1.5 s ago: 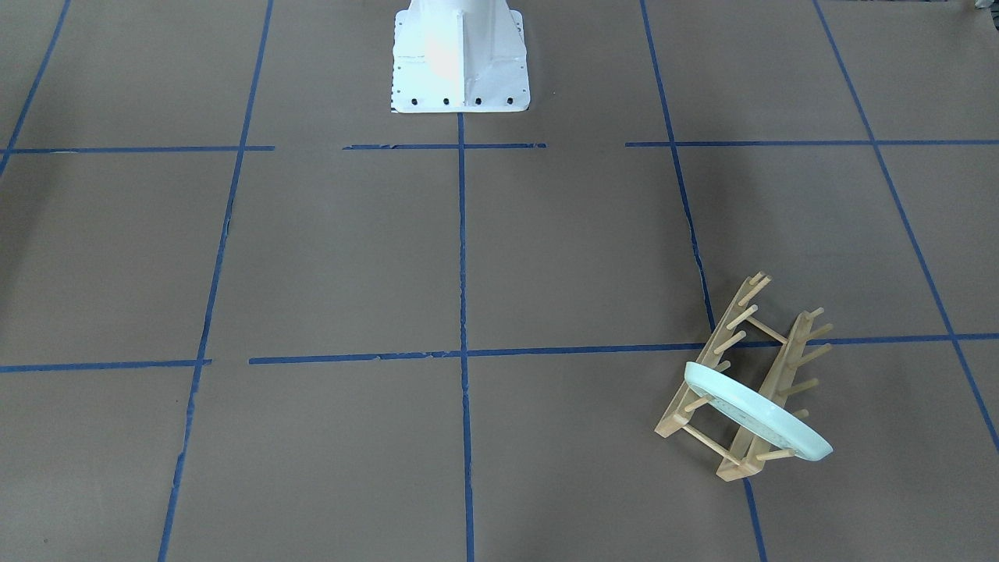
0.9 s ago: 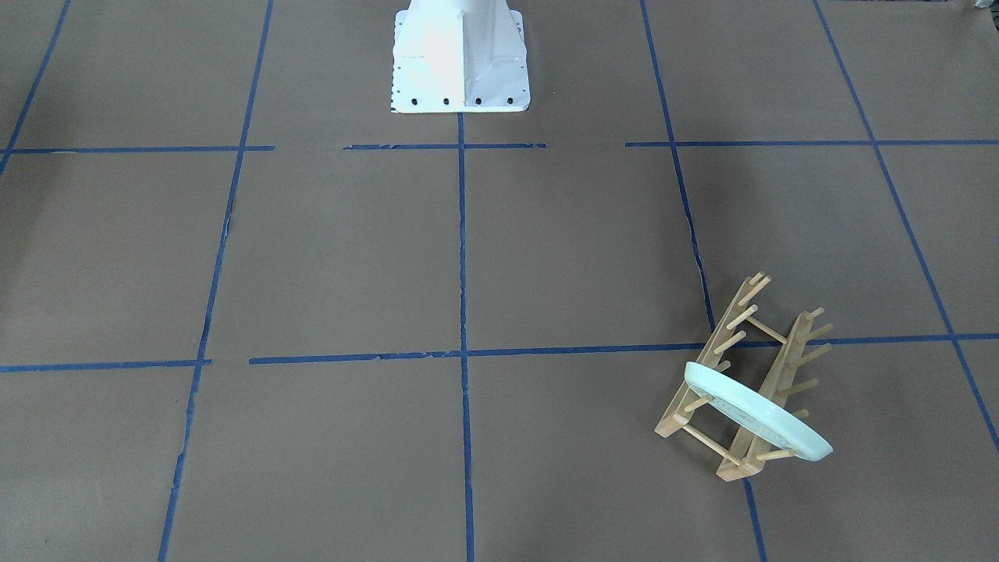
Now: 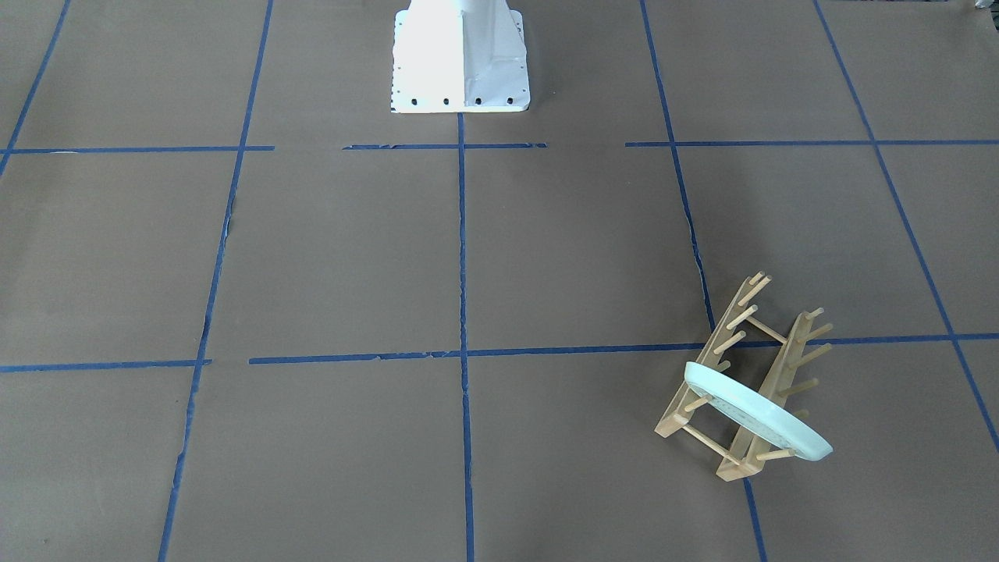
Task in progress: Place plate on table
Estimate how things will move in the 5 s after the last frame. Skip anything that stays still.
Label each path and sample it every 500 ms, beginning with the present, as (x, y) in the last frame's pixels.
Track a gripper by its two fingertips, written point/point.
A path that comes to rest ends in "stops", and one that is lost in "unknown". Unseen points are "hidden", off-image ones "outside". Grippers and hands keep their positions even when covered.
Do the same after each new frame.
robot's left gripper: outside outside (972, 301)/(925, 287) (822, 313)/(809, 311) (778, 347)/(776, 352) (797, 367)/(806, 377) (805, 400)/(819, 417) (798, 406)/(809, 421) (793, 409)/(802, 421) (787, 413)/(795, 424) (786, 419)/(787, 420)

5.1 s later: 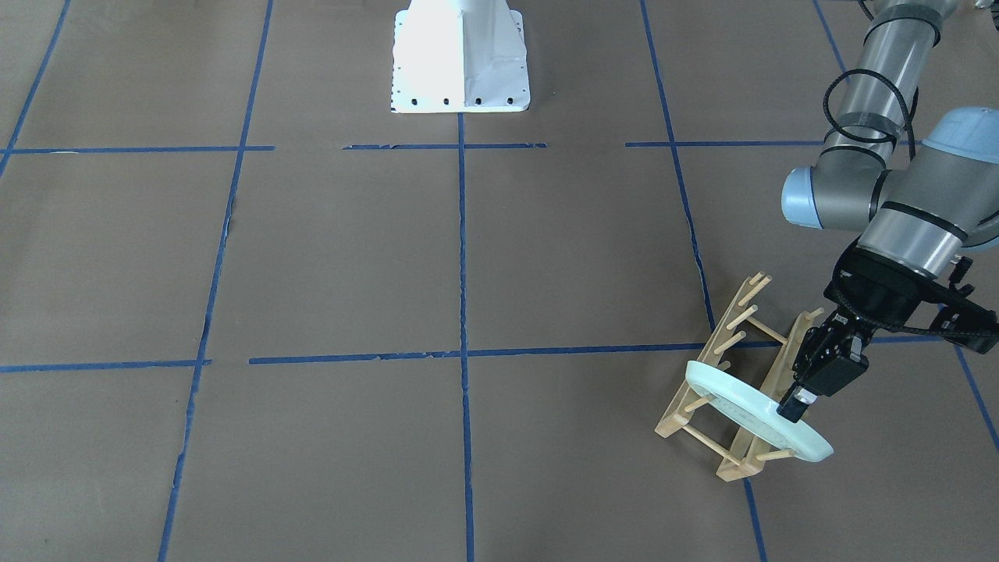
pale green plate: (757, 412) (756, 368) (748, 328) (677, 314) (624, 297) (628, 270) (613, 261) (594, 253) stops
robot's left gripper: (785, 418)/(786, 418) (797, 392)/(797, 392) (783, 318)/(783, 318) (698, 301)/(698, 301) (603, 306)/(603, 307) (587, 272)/(586, 272) (563, 256)/(562, 256) (554, 247)/(544, 251) (577, 229)/(527, 237) (748, 255)/(677, 248) outside/(973, 242)

